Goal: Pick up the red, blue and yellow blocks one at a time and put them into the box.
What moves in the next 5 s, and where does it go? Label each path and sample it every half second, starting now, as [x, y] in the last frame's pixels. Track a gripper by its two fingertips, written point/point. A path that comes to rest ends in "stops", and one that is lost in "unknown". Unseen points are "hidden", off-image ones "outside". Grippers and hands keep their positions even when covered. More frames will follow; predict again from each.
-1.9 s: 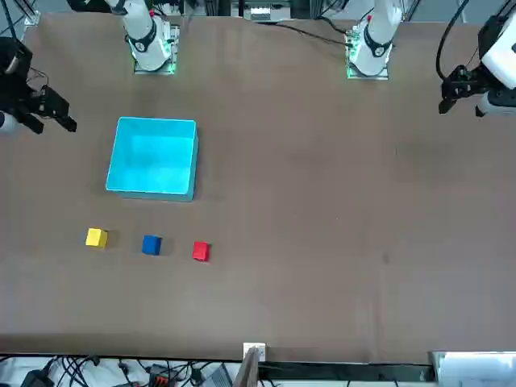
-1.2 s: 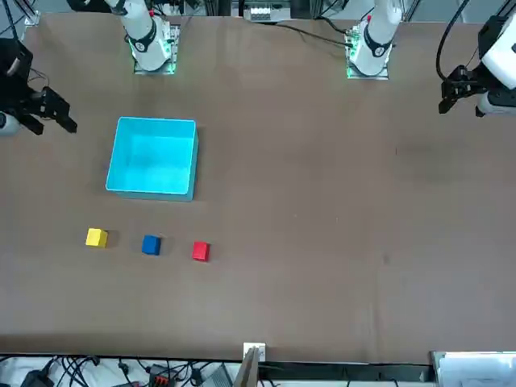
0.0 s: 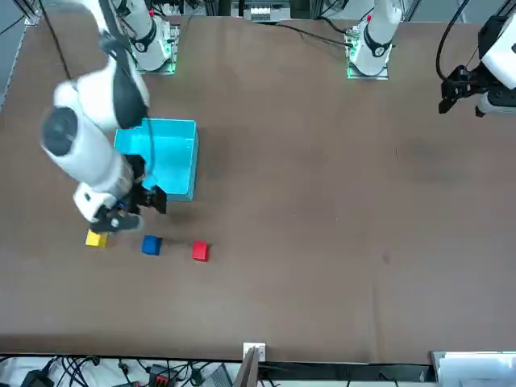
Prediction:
red block: [201, 251] [201, 251] [201, 251] [201, 251] [201, 251] [201, 252] [201, 252] [200, 252] [202, 254] [188, 241] [177, 210]
left gripper: [164, 211]/[137, 214] [185, 225]/[164, 227] [198, 234]/[178, 237] [211, 243]/[192, 246] [212, 247]/[192, 250] [213, 251]/[193, 254] [213, 252]/[193, 255] [211, 252]/[192, 254] [211, 254]/[194, 253] [197, 242]/[180, 238] [186, 211]/[169, 207]

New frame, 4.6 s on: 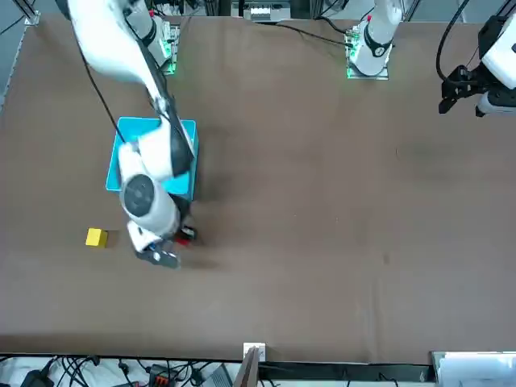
red block: [183, 237] [175, 201] [167, 165] [170, 155] [177, 157] [179, 158] stops
left gripper: [193, 238]/[175, 234] [184, 202]/[167, 199] [176, 165]/[158, 164] [178, 155]/[162, 154] [184, 154]/[169, 156] [187, 151]/[170, 154] [183, 154]/[164, 157] [166, 177]/[145, 177] [158, 217]/[135, 218] [162, 238]/[140, 240] [163, 243]/[142, 245]

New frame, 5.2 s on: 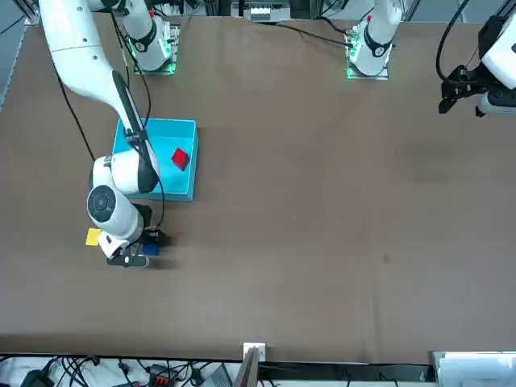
blue block: [152, 245] [151, 247] [149, 245] [143, 222] [142, 192] [149, 173] [156, 155] [158, 156] stops
left gripper: [162, 244]/[143, 245] [161, 245]/[142, 246] [159, 243]/[140, 244] [152, 220]/[134, 220] [151, 189]/[133, 189] [157, 170]/[141, 172] [164, 152]/[148, 154] [165, 154]/[149, 155] [167, 156]/[149, 156] [135, 175]/[114, 175] [106, 214]/[84, 215]

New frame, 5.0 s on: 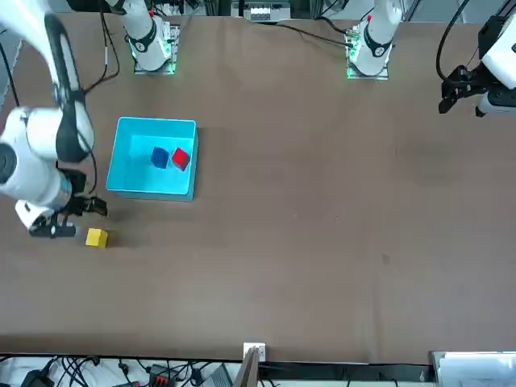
yellow block: [97, 238] [97, 238] [97, 238] [97, 239] [97, 239] [94, 237] [88, 212] [118, 184] [137, 174] [146, 173] [149, 176]
left gripper: [106, 214]/[84, 215] [106, 230]/[85, 231] [106, 237]/[86, 239] [106, 238]/[87, 239] [106, 239]/[87, 239] [104, 236]/[84, 237] [98, 212]/[78, 212] [127, 184]/[108, 184] [146, 174]/[128, 173] [155, 174]/[138, 173] [157, 177]/[140, 175]

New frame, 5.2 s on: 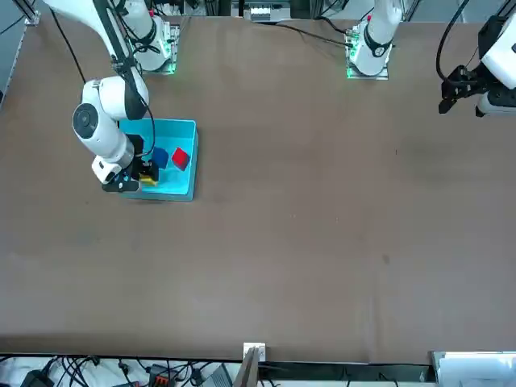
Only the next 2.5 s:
left gripper: [158, 177]/[140, 176] [154, 181]/[134, 180] [139, 177]/[115, 178] [118, 167]/[91, 169] [95, 158]/[65, 161] [85, 152]/[55, 155]

